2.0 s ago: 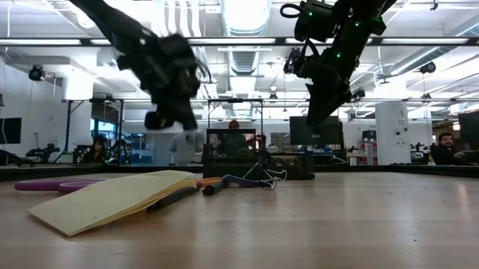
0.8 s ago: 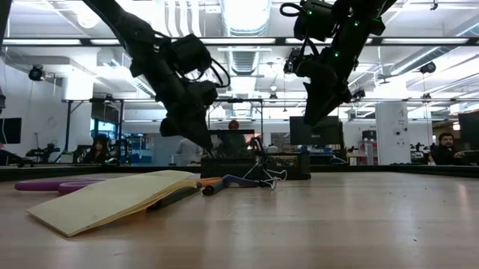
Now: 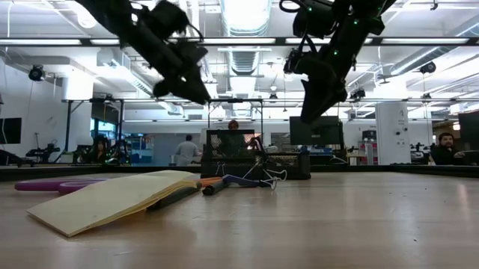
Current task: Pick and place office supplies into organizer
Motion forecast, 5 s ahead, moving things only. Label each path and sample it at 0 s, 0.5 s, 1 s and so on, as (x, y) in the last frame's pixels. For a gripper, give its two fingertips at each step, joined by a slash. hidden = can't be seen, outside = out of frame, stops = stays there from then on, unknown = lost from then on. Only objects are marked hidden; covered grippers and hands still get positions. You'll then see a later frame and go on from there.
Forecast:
black binder clip: (269, 179) (269, 179) (269, 179) (269, 179) (269, 179) (269, 179) (254, 175) (253, 133) (239, 143) (237, 148) (237, 158)
robot's left gripper: (207, 104)/(210, 101) (219, 135)/(221, 133) (206, 114)/(208, 112) (190, 76)/(191, 74) (185, 79)/(186, 77) stops
robot's right gripper: (301, 122)/(305, 124) (298, 121)/(303, 123) (299, 120)/(302, 122) (311, 151)/(303, 149) (279, 174)/(274, 172) (285, 185)/(283, 184) (273, 167)/(273, 167) (256, 124)/(256, 124) (239, 140)/(239, 140) (235, 137)/(235, 137) (228, 134)/(235, 138)

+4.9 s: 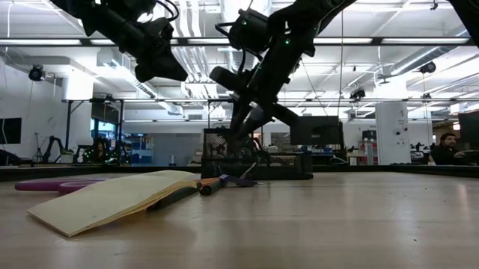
robot's right gripper: (230, 136)/(235, 139) (272, 150)/(265, 147) (268, 168)/(258, 164) (255, 164)/(246, 158) (248, 169)/(242, 165) (246, 170)/(245, 169) (235, 137)/(235, 137) (246, 140)/(245, 140) (249, 143)/(244, 139) (253, 149)/(247, 145) (243, 152)/(236, 148)

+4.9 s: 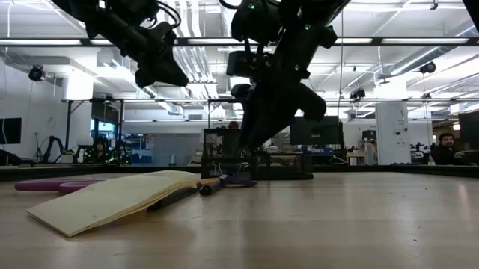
black binder clip: (242, 177) (242, 177) (242, 177) (238, 155) (234, 147) (236, 157) hidden hidden hidden hidden hidden
robot's right gripper: (246, 151)/(240, 147) (241, 169)/(236, 164) (243, 168)/(242, 167) (229, 120)/(229, 120) (227, 141)/(227, 141) (231, 145)/(233, 143) (246, 145)/(239, 141) (246, 150)/(235, 148) (237, 171)/(232, 168) (235, 188)/(230, 184) (234, 186)/(234, 185)

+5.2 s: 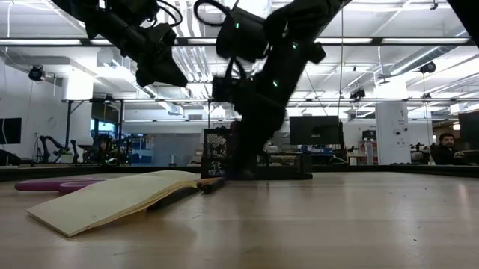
blue clip: (238, 173) (237, 114) (230, 147) (229, 167) hidden hidden hidden hidden hidden hidden hidden
robot's left gripper: (185, 84)/(186, 82) (185, 84)/(186, 82) (185, 84)/(186, 82) (184, 87)/(185, 85) (163, 108)/(163, 108) (156, 162)/(153, 162) (168, 150)/(165, 152) (161, 159)/(146, 164) (163, 171)/(151, 174) (153, 178)/(151, 179) (149, 156)/(149, 156)
robot's right gripper: (232, 169)/(233, 168) (242, 112)/(243, 112) (226, 144)/(226, 144) (228, 158)/(231, 157) (224, 135)/(226, 133) (278, 113)/(271, 112) (305, 105)/(294, 106) (319, 97)/(309, 97) (335, 110)/(324, 109) (331, 106)/(321, 105) (326, 104)/(317, 104)

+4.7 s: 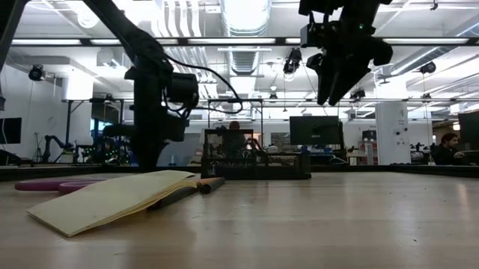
robot's left gripper: (145, 177)/(144, 177) (168, 123)/(167, 123) (150, 148)/(150, 148) (150, 162)/(149, 161) (148, 179)/(147, 179) (170, 148)/(170, 148) (170, 179)/(170, 179) (157, 148)/(157, 147) (129, 146)/(129, 145) (109, 170)/(109, 170) (105, 178)/(105, 178)
robot's right gripper: (330, 105)/(320, 105) (325, 105)/(317, 104) (320, 104)/(313, 102) (268, 99)/(267, 100) (250, 97)/(250, 98) (249, 96)/(250, 98) (249, 96)/(250, 99) (246, 99)/(243, 101) (209, 140)/(207, 142) (188, 153)/(188, 154) (185, 158)/(186, 157)

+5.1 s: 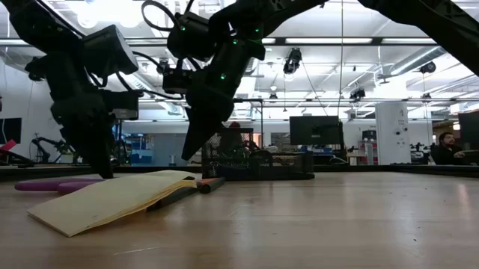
black pen: (159, 177) (159, 177) (159, 177) (159, 177) (159, 177) (159, 177) (159, 177) (159, 177) (157, 177) (154, 172) (150, 167)
robot's left gripper: (109, 177)/(109, 177) (109, 179)/(108, 179) (109, 178)/(109, 178) (110, 178)/(110, 178) (113, 176)/(113, 176) (115, 175)/(114, 175) (115, 175)/(115, 175) (115, 175)/(115, 175) (125, 167)/(125, 167) (116, 160)/(116, 160) (128, 142)/(128, 142)
robot's right gripper: (184, 158)/(185, 157) (200, 137)/(202, 133) (222, 137)/(225, 134) (193, 141)/(194, 142) (184, 155)/(185, 155) (194, 176)/(196, 176) (194, 172)/(195, 172) (192, 174)/(193, 174) (193, 180)/(193, 179) stops

